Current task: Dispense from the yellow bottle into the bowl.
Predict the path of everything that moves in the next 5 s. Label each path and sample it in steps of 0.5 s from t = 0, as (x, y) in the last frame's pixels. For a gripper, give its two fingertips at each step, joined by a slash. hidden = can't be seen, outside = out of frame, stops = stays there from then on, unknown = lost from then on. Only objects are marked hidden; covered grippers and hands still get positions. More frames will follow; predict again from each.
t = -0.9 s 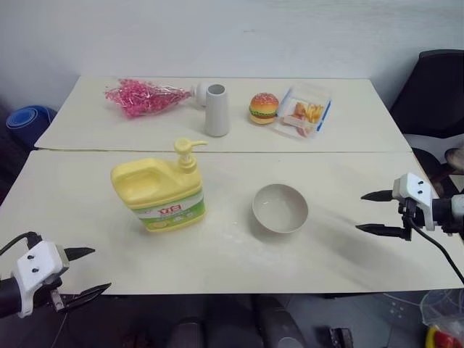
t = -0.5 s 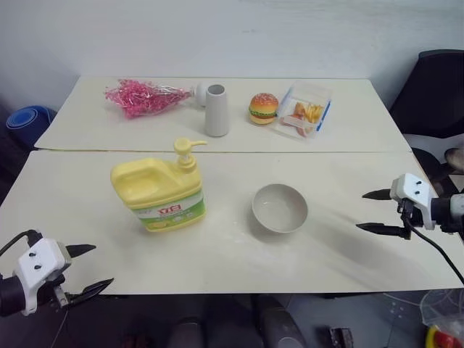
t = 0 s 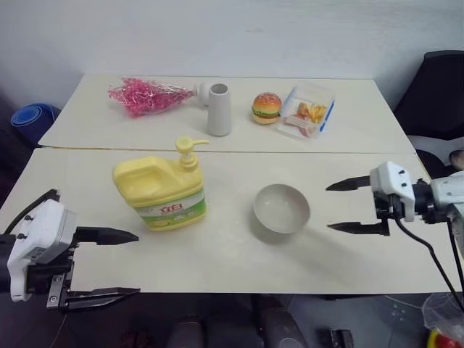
grey bowl: (280, 209) (280, 209) (277, 209) (273, 208) (261, 187) (233, 139) (218, 137) (209, 141) (203, 139) (206, 139) (209, 140)
yellow pump bottle: (160, 189) (160, 189) (160, 189) (160, 189) (159, 189) (152, 189) (146, 189) stops
left gripper: (139, 239)/(141, 290) (179, 231)/(177, 281) (179, 222)/(179, 272) (180, 213)/(180, 263) (164, 168)/(170, 212) (136, 114)/(141, 128) (162, 131)/(161, 134) (167, 136)/(166, 139) (166, 134)/(165, 137) (161, 129)/(160, 132) (163, 130)/(162, 133)
right gripper: (326, 189)/(327, 225) (276, 222)/(279, 244) (276, 225)/(277, 241) (276, 227)/(276, 238) (266, 209)/(265, 216) (241, 161)/(239, 172) (228, 158)/(227, 170) (222, 160)/(221, 174) (216, 158)/(215, 171) (218, 157)/(217, 171) (220, 158)/(220, 171)

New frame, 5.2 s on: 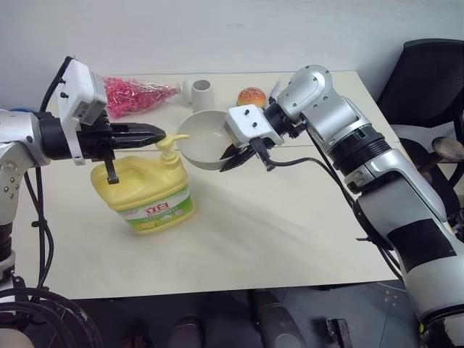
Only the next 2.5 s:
grey bowl: (208, 140) (205, 136) (202, 136) (202, 140) (216, 147) (262, 171)
left gripper: (166, 133)/(165, 136) (160, 140)/(159, 143) (160, 140)/(160, 143) (163, 144)/(162, 147) (166, 144)/(167, 156) (145, 151)/(152, 200)
right gripper: (220, 159)/(219, 171) (218, 156)/(218, 168) (216, 157)/(216, 170) (217, 160)/(217, 172) (228, 168)/(227, 180) (269, 189)/(265, 199)

